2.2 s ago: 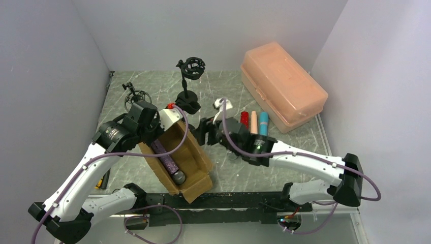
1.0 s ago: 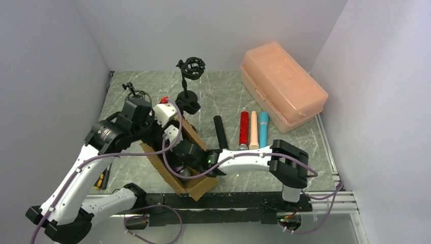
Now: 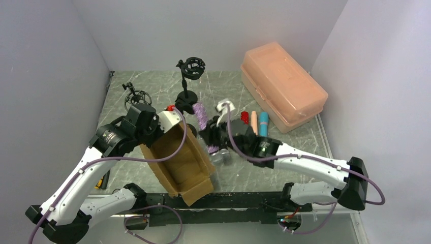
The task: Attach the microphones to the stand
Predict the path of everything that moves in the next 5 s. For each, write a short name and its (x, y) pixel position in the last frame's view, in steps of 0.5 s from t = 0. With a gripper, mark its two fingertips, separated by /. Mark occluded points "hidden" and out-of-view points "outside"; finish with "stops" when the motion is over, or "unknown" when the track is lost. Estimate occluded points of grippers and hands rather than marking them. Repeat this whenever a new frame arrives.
open cardboard box: (178, 162) (176, 176) (176, 177) (169, 126) (112, 62) (89, 22) (118, 89) (118, 98) stops
purple glitter microphone: (208, 133) (227, 127) stops
black microphone: (220, 138) (220, 138) (218, 139) (210, 139) (203, 140) stops
robot's left gripper: (156, 132)/(156, 132) (158, 141)/(158, 141) (159, 142)/(159, 142) (132, 101)/(132, 101) (56, 67)/(57, 67) (41, 30)/(41, 30) (69, 71)/(90, 66) (92, 85)/(114, 85) (117, 103)/(134, 108) (131, 108)/(144, 114) (133, 115)/(145, 121)
robot's right gripper: (200, 131)/(207, 127) (222, 121)/(229, 120) (224, 124)/(231, 123) (221, 122)/(236, 122) (215, 116)/(230, 115) (218, 122)/(234, 121) (221, 123)/(237, 122) (220, 125)/(236, 123) (213, 124)/(230, 121) stops

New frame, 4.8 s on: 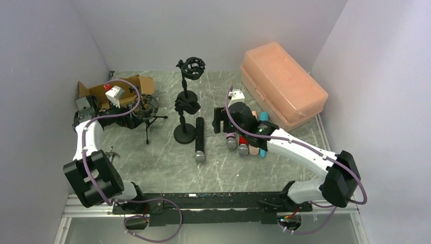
robot's left gripper: (133, 113)/(146, 118) (129, 112)/(144, 121) (126, 100)/(140, 111) (137, 99)/(145, 109) (144, 110)/(146, 112) (142, 105)/(145, 107) (137, 107)/(147, 118) (119, 108)/(128, 115) (119, 107)/(130, 117) (120, 108)/(132, 120) (116, 104)/(129, 117)
robot's right gripper: (213, 123)/(229, 120) (213, 124)/(229, 121) (213, 125)/(229, 123) (216, 128)/(231, 126) (218, 128)/(233, 126) (216, 123)/(232, 121) (165, 93)/(183, 87) (144, 106)/(161, 98) (140, 103)/(155, 96) (141, 101)/(149, 98) (150, 98)/(154, 97)

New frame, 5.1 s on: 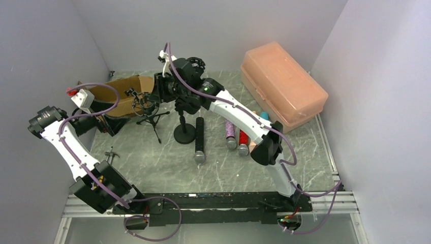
purple glitter microphone: (230, 128) (230, 128) (230, 128) (230, 128) (230, 128) (227, 128) (223, 115) (189, 101) (163, 106) (148, 116) (146, 108)
robot's left gripper: (116, 104)/(129, 117) (116, 104)/(131, 117) (116, 104)/(129, 116) (110, 95)/(128, 102) (105, 89)/(124, 95) (104, 81)/(124, 88) (116, 70)/(135, 89) (129, 71)/(144, 98) (143, 95)/(145, 108) (145, 99)/(146, 107) (142, 96)/(145, 104)
robot's right gripper: (151, 98)/(155, 96) (155, 100)/(163, 99) (172, 88)/(190, 86) (215, 121)/(234, 118) (217, 130)/(234, 127) (223, 135)/(233, 133) (221, 124)/(228, 123) (195, 106)/(201, 103) (167, 117)/(172, 114) (153, 129)/(158, 125) (150, 115)/(164, 104)

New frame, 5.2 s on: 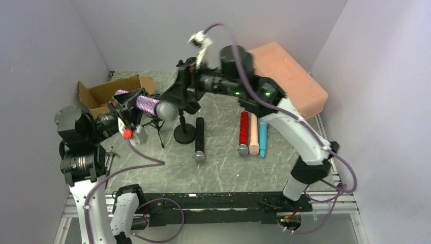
purple glitter microphone: (146, 104) (142, 82) (146, 92) (147, 91) (152, 86) (158, 80) (151, 81) (149, 83) (152, 84) (157, 83) (159, 82)
robot's left gripper: (141, 90)/(146, 100) (148, 86)/(154, 94) (155, 98)/(159, 107) (156, 99)/(159, 108) (142, 82)/(157, 103) (115, 81)/(137, 89) (114, 87)/(134, 93) (117, 89)/(136, 96) (125, 91)/(143, 98) stops
robot's right gripper: (161, 97)/(176, 84) (169, 91)/(183, 72) (146, 103)/(156, 84) (139, 91)/(142, 84) (147, 85)/(153, 77) (150, 80)/(156, 71) (142, 84)/(148, 76) (140, 83)/(147, 74) (146, 84)/(153, 76) (151, 82)/(158, 74) (155, 81)/(163, 74)

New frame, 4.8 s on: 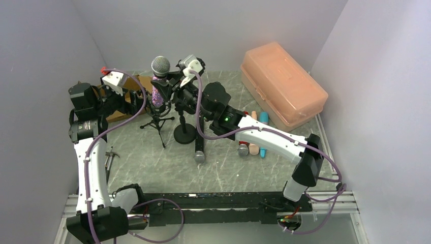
purple glitter microphone: (159, 82) (159, 84) (158, 85) (158, 88) (161, 101) (164, 102) stops
black microphone: (200, 140) (200, 140) (200, 140) (200, 140) (200, 140) (200, 140) (200, 140) (200, 140) (201, 140) (210, 141) (231, 142)
black round-base stand with clip: (186, 121) (186, 121) (186, 121) (186, 121) (186, 121) (186, 121) (186, 121) (186, 121) (187, 121) (194, 121) (201, 126)
robot's left gripper: (128, 90)/(145, 99) (128, 90)/(146, 99) (129, 90)/(146, 99) (129, 90)/(146, 99) (131, 92)/(147, 101) (130, 92)/(147, 100) (128, 89)/(147, 99) (128, 84)/(147, 97) (130, 86)/(148, 100) (129, 85)/(148, 99) (140, 96)/(154, 114)
robot's right gripper: (153, 79)/(161, 73) (153, 83)/(161, 76) (151, 85)/(159, 77) (152, 84)/(159, 77) (159, 102)/(167, 96) (153, 111)/(170, 98) (194, 99)/(208, 83) (198, 115)/(205, 100) (186, 115)/(191, 102) (194, 113)/(198, 106) (203, 121)/(208, 114)

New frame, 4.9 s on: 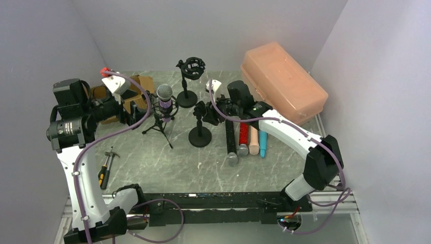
black microphone: (231, 142) (232, 142) (231, 142) (230, 142) (228, 142) (226, 142) (224, 142) stops
black round-base stand with clip: (201, 125) (200, 141) (201, 145) (203, 141) (204, 143) stops
red glitter microphone: (244, 133) (243, 133) (242, 133) (242, 133) (242, 133) (242, 133) (242, 133) (240, 133) (236, 133) stops
peach microphone: (254, 133) (254, 133) (254, 133) (254, 133) (254, 133) (254, 133) (253, 132) (250, 126) (237, 107) (218, 100) (197, 111)
robot's left gripper: (138, 94)/(153, 111) (165, 121)/(170, 145) (183, 132)/(184, 153) (177, 134)/(182, 155) (170, 134)/(177, 154) (168, 134)/(175, 154) (167, 133)/(175, 153) (167, 130)/(174, 151) (162, 118)/(170, 143) (155, 111)/(162, 138) (155, 115)/(159, 134)
robot's right gripper: (203, 120)/(207, 113) (201, 136)/(205, 128) (203, 140)/(207, 133) (202, 132)/(214, 117) (236, 107)/(253, 106) (249, 132)/(262, 133) (248, 135)/(258, 136) (247, 136)/(254, 136) (232, 105)/(239, 105) (216, 105)/(222, 103) (192, 122)/(198, 120)

